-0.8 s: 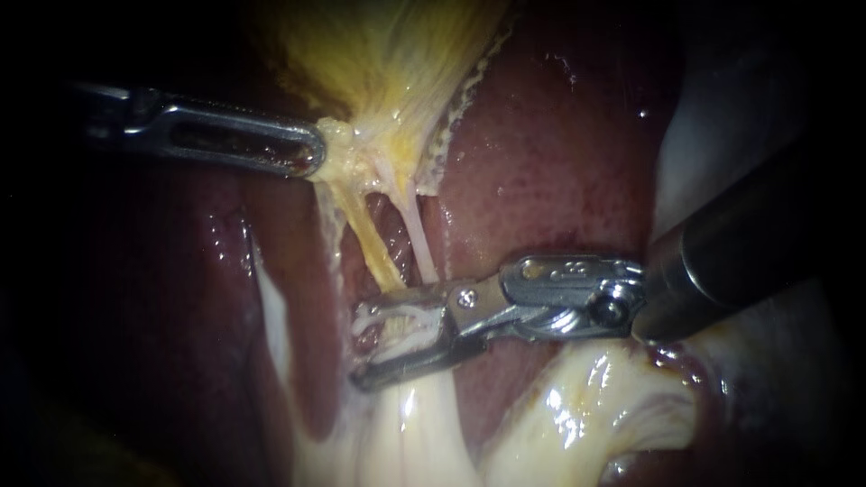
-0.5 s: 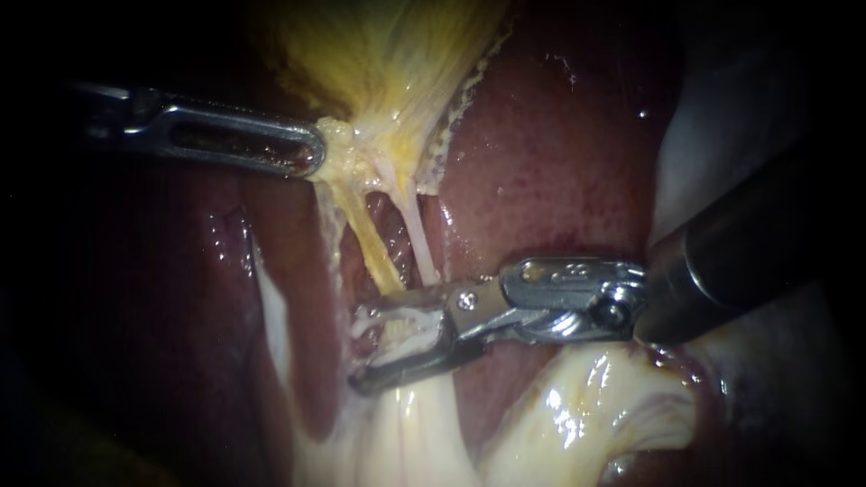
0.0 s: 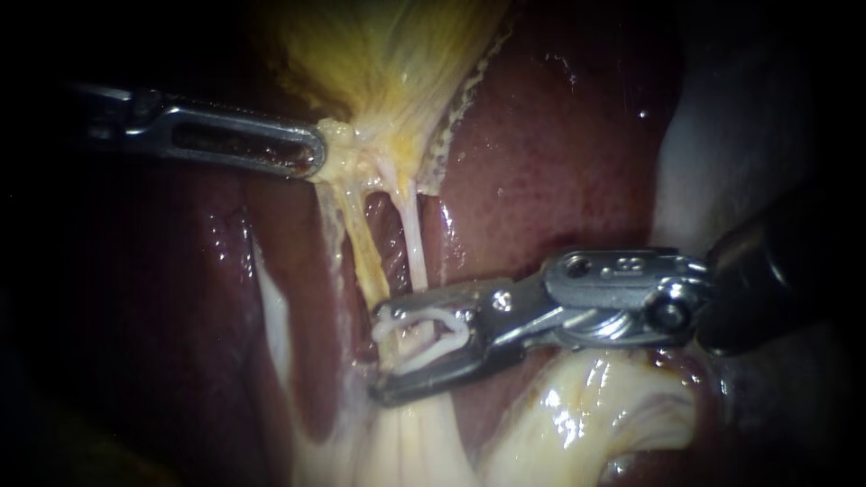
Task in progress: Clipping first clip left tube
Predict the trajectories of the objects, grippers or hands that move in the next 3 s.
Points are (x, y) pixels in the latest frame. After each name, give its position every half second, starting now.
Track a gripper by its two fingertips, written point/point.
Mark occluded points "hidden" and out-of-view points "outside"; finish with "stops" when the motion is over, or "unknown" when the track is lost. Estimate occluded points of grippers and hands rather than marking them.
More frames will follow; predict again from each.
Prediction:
white surgical clip: (421, 340) (445, 319) (417, 319) (390, 318) (368, 368) stops
yellow tube: (371, 277) (374, 280) (370, 278) (366, 276) (357, 289) stops
right gripper: (377, 311)/(375, 396) (405, 289)/(401, 373) (378, 291)/(372, 370) (352, 293)/(344, 367) (326, 340)/(322, 417) (319, 363)/(319, 409) (317, 367)/(317, 388)

